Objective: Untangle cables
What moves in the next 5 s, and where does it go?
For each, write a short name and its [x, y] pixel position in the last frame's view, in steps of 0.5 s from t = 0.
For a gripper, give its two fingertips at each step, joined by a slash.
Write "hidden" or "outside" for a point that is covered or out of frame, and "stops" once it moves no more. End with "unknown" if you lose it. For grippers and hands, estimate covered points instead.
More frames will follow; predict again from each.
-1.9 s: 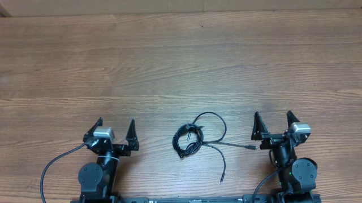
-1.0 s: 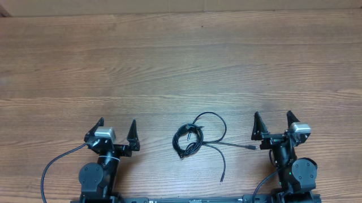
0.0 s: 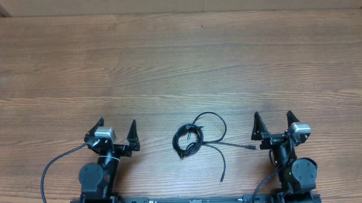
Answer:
tangled black cable bundle: [198, 140] [198, 140] [198, 140] [198, 140] [198, 140] [198, 140] [198, 140] [198, 140] [198, 138] [193, 131] [176, 122]
robot's left gripper: [104, 119]/[133, 121] [104, 119]/[133, 121] [104, 119]/[133, 121] [99, 118]/[130, 119] [99, 118]/[131, 121] [116, 106]/[146, 111] [144, 115]/[163, 116] [161, 130]/[184, 137] [164, 130]/[179, 137] [174, 125]/[174, 125] [135, 120]/[150, 117]

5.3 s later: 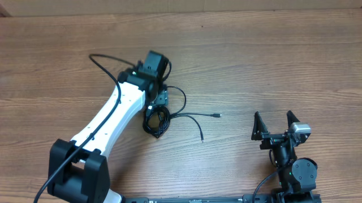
tangled black cable bundle: [166, 116] [166, 116] [166, 116] [166, 112] [169, 98] [179, 94] [183, 92] [182, 92] [181, 91] [181, 90] [181, 86]
robot's left gripper: [140, 98]/[161, 97] [162, 110]/[178, 111] [161, 112]/[174, 111] [168, 111]/[168, 111] [168, 89]/[168, 89] [181, 85]/[181, 84] [183, 84]/[183, 84] [183, 84]/[183, 84] [180, 83]/[180, 83] [179, 79]/[180, 79] [181, 77]/[181, 77]
robot's right gripper: [258, 113]/[287, 112] [258, 113]/[287, 112] [258, 113]/[287, 112] [258, 113]/[287, 112] [258, 113]/[287, 112] [249, 116]/[270, 113] [240, 116]/[251, 118] [216, 101]/[222, 111] [213, 100]/[219, 115] [215, 102]/[219, 119] [201, 104]/[204, 119]

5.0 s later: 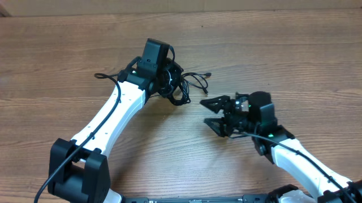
tangled black cable bundle: [181, 86] [185, 83] [191, 79] [196, 79] [197, 81] [199, 82] [206, 81] [205, 80] [187, 80] [179, 83] [185, 89]
robot's left gripper: [181, 77]/[181, 77] [183, 76]/[183, 76] [195, 72]/[195, 72] [195, 72]/[195, 72] [195, 72]/[195, 72] [201, 75]/[201, 75] [205, 76]/[205, 75] [208, 68]/[208, 68] [196, 61]/[196, 61] [188, 65]/[188, 65] [164, 80]/[176, 71]
robot's right gripper: [201, 104]/[204, 119] [200, 96]/[200, 111] [195, 99]/[193, 114] [197, 96]/[195, 111] [199, 92]/[196, 107] [201, 92]/[199, 103] [204, 99]/[204, 99] [216, 107]/[216, 107] [241, 106]/[241, 107] [226, 103]/[229, 107] [223, 103]/[228, 109]

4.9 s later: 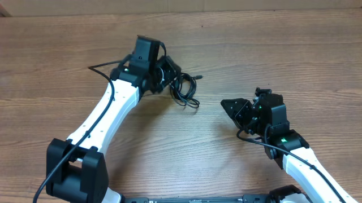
tangled black cable bundle: [184, 89] [185, 89] [185, 89] [185, 89] [185, 89] [185, 89] [184, 89] [182, 91] [176, 96] [184, 101] [194, 102]
robot's left gripper: [168, 78]/[179, 68] [156, 80]/[169, 73] [162, 71]/[178, 73] [142, 75]/[166, 73] [155, 85]/[177, 83] [152, 88]/[172, 81] [140, 81]/[160, 71] stops
robot's right gripper: [223, 103]/[227, 109] [223, 102]/[229, 109] [223, 102]/[229, 110] [224, 102]/[230, 109] [216, 95]/[229, 101] [186, 101]/[205, 95] [166, 107]/[183, 98] [166, 109]/[171, 107] [165, 106]/[165, 106] [178, 92]/[178, 92] [191, 88]/[191, 88]

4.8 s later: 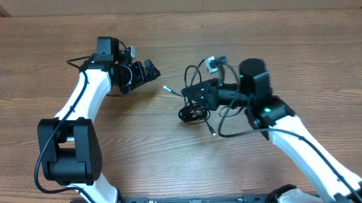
tangled black cable bundle: [194, 106] [195, 95] [195, 85] [195, 76] [191, 76] [188, 79] [196, 74] [196, 71] [196, 68] [197, 66] [202, 67]
robot's left gripper: [139, 83]/[159, 73] [134, 82]/[155, 73] [145, 76]/[159, 69] [167, 86]/[176, 82] [143, 85]/[160, 85] [161, 84]/[177, 85] [165, 78]/[183, 77] [184, 72]/[202, 70] [191, 87]/[207, 83] [178, 81]/[194, 76] [185, 83]/[202, 78]
robot's right gripper: [184, 91]/[184, 91] [189, 81]/[189, 81] [191, 65]/[191, 65] [192, 50]/[193, 50] [187, 50]/[187, 50] [187, 48]/[187, 48] [200, 39]/[200, 39] [200, 39]/[200, 39] [205, 34]/[205, 34] stops

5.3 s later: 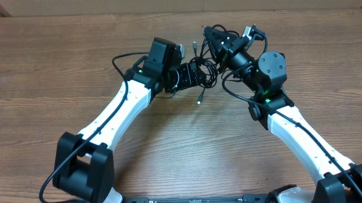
tangled black cable bundle: [206, 68] [201, 70] [178, 58] [176, 64] [176, 65] [179, 66] [187, 68] [182, 64] [175, 63] [183, 69] [187, 72]
robot's left gripper: [189, 81]/[204, 76] [195, 82]/[195, 82] [164, 64]/[164, 64] [166, 63]/[166, 63] [166, 62]/[166, 61] [172, 63]/[173, 63] [182, 68]/[182, 69] [166, 63]/[167, 63] [160, 60]/[160, 60] [171, 69]/[172, 69] [179, 71]/[180, 71]
robot's right gripper: [206, 31]/[206, 31] [206, 37]/[206, 37] [219, 66]/[220, 67] [209, 69]/[218, 75] [196, 65]/[202, 73] [191, 59]/[195, 68] [194, 47]/[194, 49] [233, 36]/[233, 36] [216, 54]/[226, 59] [185, 64]/[199, 58] [191, 67]/[192, 67]

